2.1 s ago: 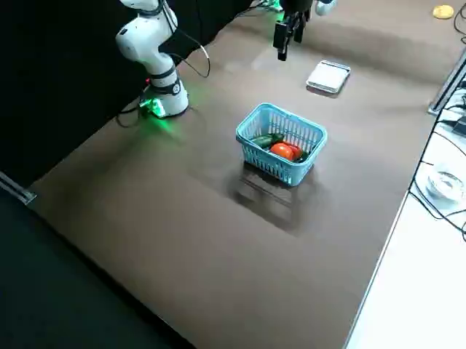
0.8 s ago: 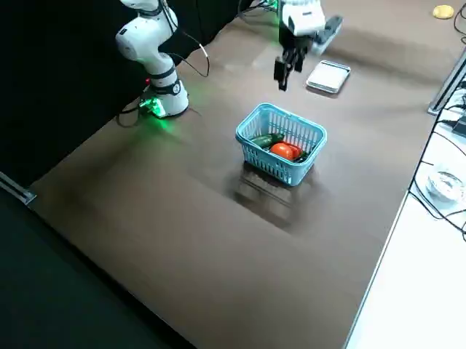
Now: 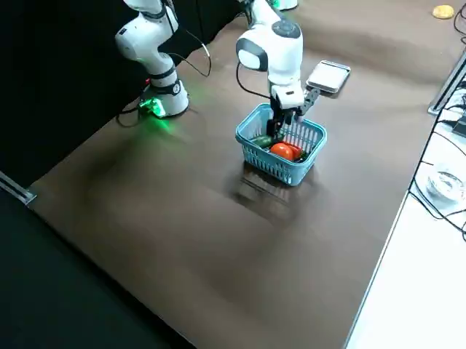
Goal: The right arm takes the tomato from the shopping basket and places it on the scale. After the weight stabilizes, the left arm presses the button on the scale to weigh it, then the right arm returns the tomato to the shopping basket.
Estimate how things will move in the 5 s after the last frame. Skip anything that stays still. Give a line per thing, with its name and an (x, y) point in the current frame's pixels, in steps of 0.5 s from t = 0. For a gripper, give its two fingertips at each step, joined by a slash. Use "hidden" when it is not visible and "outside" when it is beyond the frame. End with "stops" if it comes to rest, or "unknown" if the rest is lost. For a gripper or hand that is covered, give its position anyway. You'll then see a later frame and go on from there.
red tomato: (282, 153) (283, 153) (283, 153) (285, 153) (286, 154) (288, 153) (289, 141) (297, 110) (323, 67) (327, 64) (328, 68)
robot's right gripper: (275, 140)/(287, 124) (276, 151)/(287, 135) (273, 156)/(285, 140) (275, 158)/(287, 143) (278, 158)/(287, 146) (279, 158)/(288, 147) (281, 148)/(290, 136) (289, 115)/(298, 103) (320, 66)/(327, 54) (330, 65)/(336, 53) (326, 72)/(332, 59)

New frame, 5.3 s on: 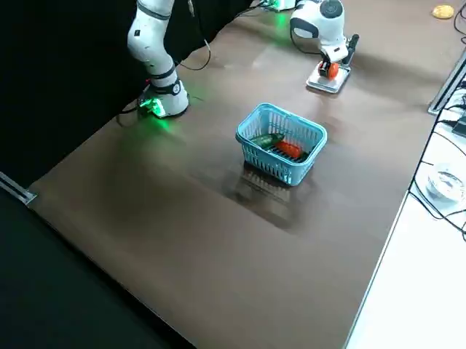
robot's left gripper: outside outside (374, 5)/(374, 5) (373, 12)/(373, 12) (374, 13)/(374, 13) (363, 21)/(363, 21) (351, 38)/(351, 38) (348, 43)/(348, 43) (345, 49)/(345, 49) (339, 55)/(339, 55) (336, 60)/(336, 60)
robot's right gripper: (325, 75)/(331, 62) (326, 77)/(333, 60) (327, 80)/(334, 62) (341, 86)/(348, 66) (335, 73)/(340, 55) (296, 44)/(307, 27) (297, 43)/(311, 25) (299, 46)/(313, 29) (300, 45)/(314, 27) (299, 47)/(313, 30) (295, 63)/(308, 44)

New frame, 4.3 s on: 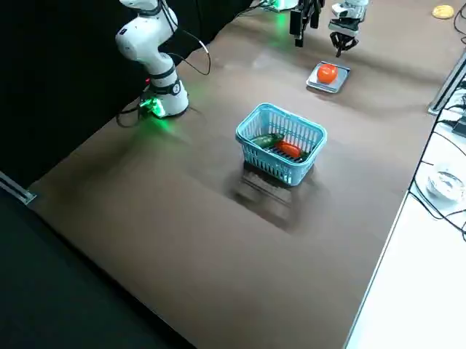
robot's left gripper: (341, 52)/(341, 52) (337, 57)/(337, 57) (335, 62)/(335, 62) (334, 62)/(334, 62) (334, 63)/(334, 63) (333, 63)/(334, 63) (333, 63)/(334, 63) (334, 63)/(334, 63) (361, 43)/(361, 43) (386, 0)/(392, 0) outside
robot's right gripper: (300, 45)/(314, 28) (297, 57)/(309, 39) stops

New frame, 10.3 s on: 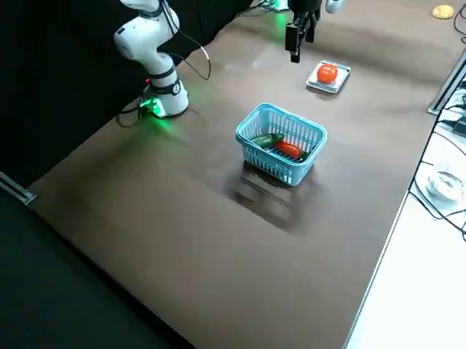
robot's right gripper: (296, 61)/(309, 42) (296, 61)/(309, 42) (295, 61)/(308, 42) (290, 63)/(304, 44) (315, 48)/(323, 26) (323, 64)/(329, 43) (320, 63)/(325, 44) (320, 75)/(324, 58) (323, 78)/(329, 62) (323, 84)/(330, 68) (323, 84)/(330, 65)

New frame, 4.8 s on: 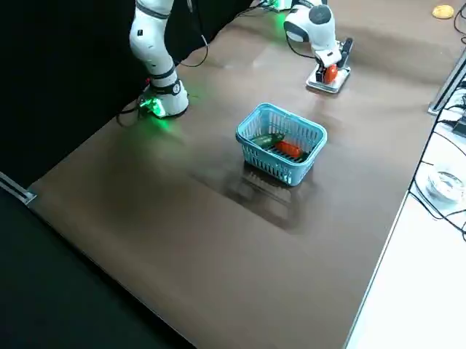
red tomato: (327, 73) (327, 73) (328, 73) (330, 72) (332, 71) (322, 79) (311, 87) (300, 98) (286, 119) (285, 131) (284, 140)
robot's right gripper: (322, 81)/(329, 63) (324, 84)/(330, 65) (322, 83)/(329, 64) (323, 82)/(329, 65) (328, 79)/(334, 62) (332, 72)/(339, 52) (310, 90)/(315, 72) (295, 107)/(299, 91) (279, 124)/(289, 112) (278, 140)/(289, 128) (277, 144)/(288, 133)

